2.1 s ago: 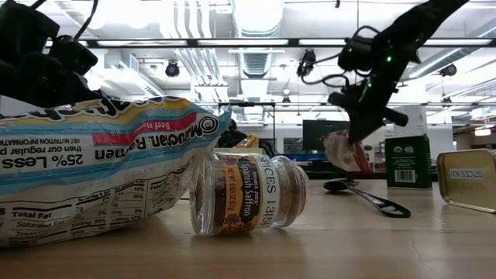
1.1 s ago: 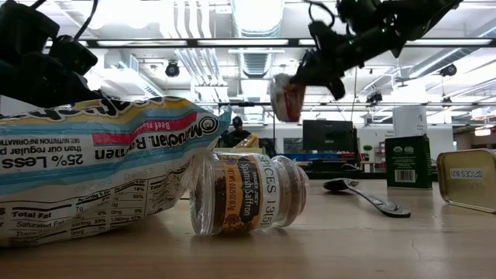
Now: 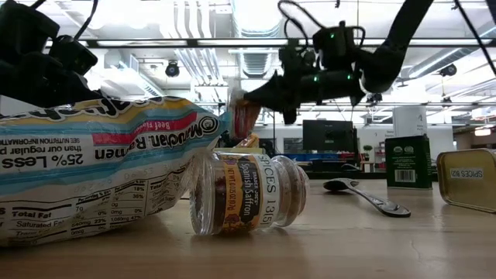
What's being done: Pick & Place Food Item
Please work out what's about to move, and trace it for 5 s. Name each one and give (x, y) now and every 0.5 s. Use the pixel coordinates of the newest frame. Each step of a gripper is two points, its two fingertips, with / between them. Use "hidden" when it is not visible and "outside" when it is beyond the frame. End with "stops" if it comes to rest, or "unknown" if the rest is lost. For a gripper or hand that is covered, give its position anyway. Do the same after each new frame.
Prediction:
red and white food packet: (244, 115) (239, 136) (236, 147) (235, 149) (234, 150) (234, 146) stops
robot's right gripper: (244, 97)/(245, 99) (245, 132)/(246, 134) (241, 136)/(242, 138) (235, 135)/(239, 139) (226, 124)/(235, 133) (225, 116)/(232, 124) (223, 108)/(230, 114) (234, 89)/(240, 95) (265, 85)/(269, 92) (304, 77)/(306, 86) (324, 93)/(325, 101)

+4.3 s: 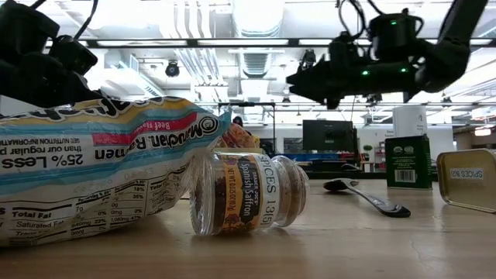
robot's left gripper: (132, 119)/(123, 114) (132, 119)/(123, 114) (132, 119)/(123, 114) (132, 119)/(123, 114) (132, 119)/(123, 114) (132, 119)/(123, 114) (132, 119)/(123, 114) (135, 97)/(129, 83) (175, 85)/(177, 70) (197, 79)/(208, 61) (168, 95)/(186, 75)
robot's right gripper: (287, 80)/(289, 89) (322, 76)/(322, 86) (330, 87)/(331, 96) (343, 92)/(344, 100) stops

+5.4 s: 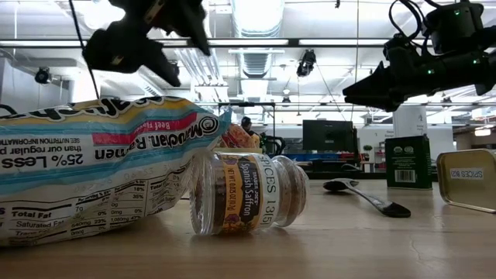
robot's left gripper: (181, 85)/(210, 55) (186, 67)/outside (213, 42)/outside (192, 79)/outside (206, 96)/(188, 51) (223, 109)/(195, 73) (203, 162)/(166, 157) (206, 161)/(172, 155) (203, 164)/(179, 163) stops

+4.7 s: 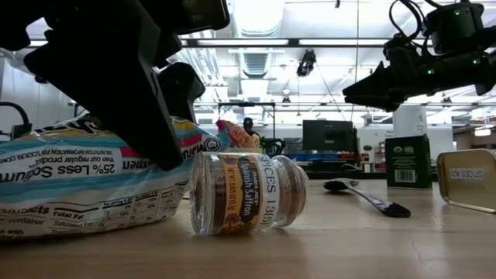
blue and yellow ramen packet: (95, 176) (95, 176) (95, 176) (96, 175) (99, 173) (103, 170) (115, 166) (154, 150) (199, 131) (226, 102) (215, 80)
robot's left gripper: (204, 163)/(180, 162) (203, 164)/(178, 163) (204, 163)/(183, 161) (197, 163)/(188, 163) (201, 162)/(194, 162) (205, 162)/(205, 162) (215, 160)/(215, 160) (228, 118)/(228, 117) (248, 108)/(249, 108) (251, 74)/(252, 74) (222, 55)/(222, 54)

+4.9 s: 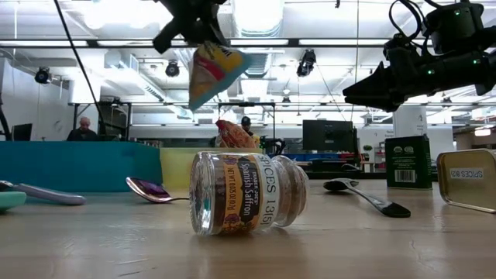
blue and yellow ramen packet: (216, 74) (208, 104) (211, 134) (206, 144) stops
robot's left gripper: (224, 52)/(225, 51) (214, 85)/(214, 85) (219, 113)/(219, 113) (209, 134)/(210, 133) (206, 134)/(220, 129) (208, 131)/(226, 123) (220, 105)/(236, 96) (204, 79)/(223, 67) (170, 69)/(195, 52) (117, 64)/(152, 46) outside/(36, 19)

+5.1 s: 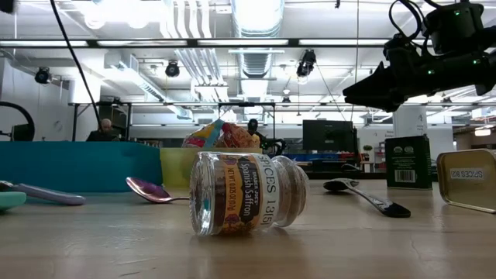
white-labelled spice bottle: hidden hidden hidden hidden hidden hidden hidden (0, 116) (43, 91) (105, 73) (143, 72)
robot's left gripper: outside/(5, 10) outside outside outside outside outside outside outside (35, 80)/(53, 65) (104, 77)/(121, 66) (137, 75)/(152, 69)

